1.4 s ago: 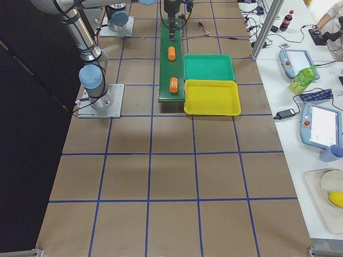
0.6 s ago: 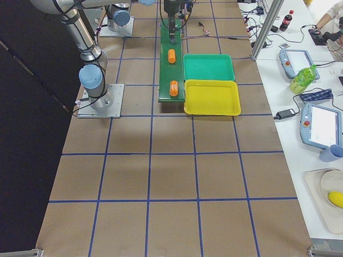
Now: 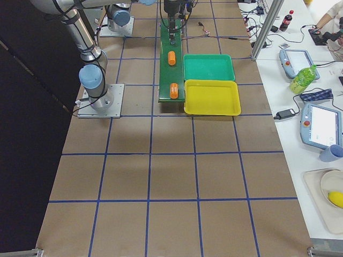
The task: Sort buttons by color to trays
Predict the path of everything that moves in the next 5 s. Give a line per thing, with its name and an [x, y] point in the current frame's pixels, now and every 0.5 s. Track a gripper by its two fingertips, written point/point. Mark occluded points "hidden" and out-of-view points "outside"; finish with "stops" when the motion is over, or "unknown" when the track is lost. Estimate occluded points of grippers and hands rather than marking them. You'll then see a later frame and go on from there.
orange cylinder with white print: [174, 90] [172, 98] [171, 105] [170, 112] [168, 115] [167, 118] [166, 120] stops
plain orange cylinder: [171, 58] [171, 60] [171, 62] [171, 64] [171, 66] [171, 68] [172, 69] [172, 71] [172, 73] [172, 75] [172, 77]
green push button: [173, 40] [173, 41] [173, 43] [173, 44] [173, 45] [173, 47] [173, 48] hidden hidden hidden hidden
robot's left gripper: [182, 15]/[180, 18] [183, 13]/[183, 15] [180, 5]/[179, 7] [172, 13]/[172, 15] [169, 16]/[169, 19] [178, 4]/[177, 9] [179, 4]/[175, 8] [179, 12]/[173, 16] [177, 16]/[171, 19] [178, 19]/[171, 21] [178, 19]/[175, 20]
robot's right gripper: [171, 28]/[171, 38] [171, 28]/[171, 38] [171, 28]/[171, 38] [171, 28]/[171, 38] [171, 28]/[171, 38] [171, 28]/[171, 38] [170, 27]/[171, 37] [167, 31]/[168, 41] [166, 45]/[167, 56] [169, 60]/[170, 70] [171, 60]/[171, 70]

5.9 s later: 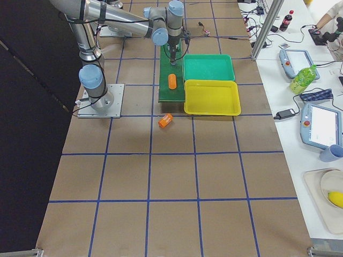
plain orange cylinder: [172, 81] [172, 83] [172, 85] [172, 87] [172, 90] [172, 92] [172, 94] [175, 99] [180, 112] [183, 120] [183, 120]
green push button: [173, 60] [173, 62] [174, 63] [185, 59] [196, 54] [204, 53] [208, 63] [210, 69] stops
green push button: hidden hidden hidden hidden hidden [173, 56] [173, 57] [173, 59] [173, 61] [174, 63] [174, 64]
robot's left gripper: [176, 8]/[176, 10] [169, 15]/[170, 17] [173, 8]/[174, 14] outside outside outside stops
robot's right gripper: [171, 52]/[172, 62] [171, 53]/[171, 63] [171, 55]/[172, 65] [173, 59]/[173, 63] [189, 49]/[190, 54] [203, 43]/[204, 48] [203, 41]/[204, 49] [190, 47]/[191, 54] [177, 57]/[176, 65] stops

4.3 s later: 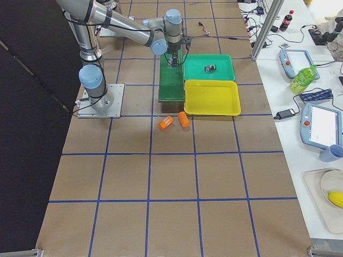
green push button: [174, 62] [174, 64] [174, 65] [182, 58] [187, 61] [191, 67] [194, 73] stops
yellow push button: hidden hidden hidden [170, 55] [170, 56] [170, 58] [170, 60] [170, 62] [170, 64] [170, 66] [175, 67]
robot's right gripper: [176, 58]/[175, 66] [177, 57]/[176, 66] [173, 62]/[172, 69] [178, 61]/[178, 65] [196, 51]/[196, 55] [200, 47]/[200, 53] [192, 52]/[192, 58] [176, 64]/[176, 71] [173, 62]/[172, 69] [170, 59]/[169, 66] [170, 62]/[168, 69]

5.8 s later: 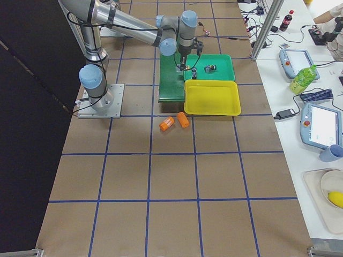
yellow push button: [183, 68] [203, 84] [205, 98] [205, 105] stops
yellow push button: hidden hidden hidden hidden [171, 55] [171, 57] [171, 59] [171, 61] [171, 63] [171, 65] [171, 67]
robot's right gripper: [182, 66]/[181, 70] [203, 82]/[203, 86] [208, 91]/[209, 96] [204, 84]/[205, 92] [190, 64]/[190, 71] [173, 63]/[173, 70] [171, 66]/[170, 73] [172, 64]/[172, 74] [170, 60]/[170, 70] stops

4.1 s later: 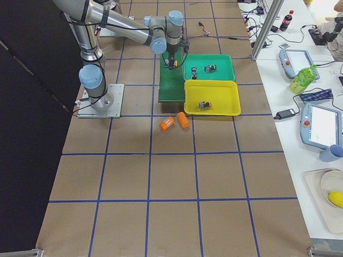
yellow push button: [171, 64] [171, 65] [171, 67] [175, 69] [191, 71] [207, 81] [206, 89] [205, 95] stops
robot's right gripper: [170, 60]/[170, 69] [171, 61]/[171, 71] [171, 62]/[171, 71] [173, 67]/[173, 71] [191, 70]/[191, 75] [207, 79]/[208, 84] [207, 79]/[209, 84] [206, 70]/[208, 82] [195, 43]/[199, 54] [184, 27]/[189, 37] [185, 27]/[188, 37]

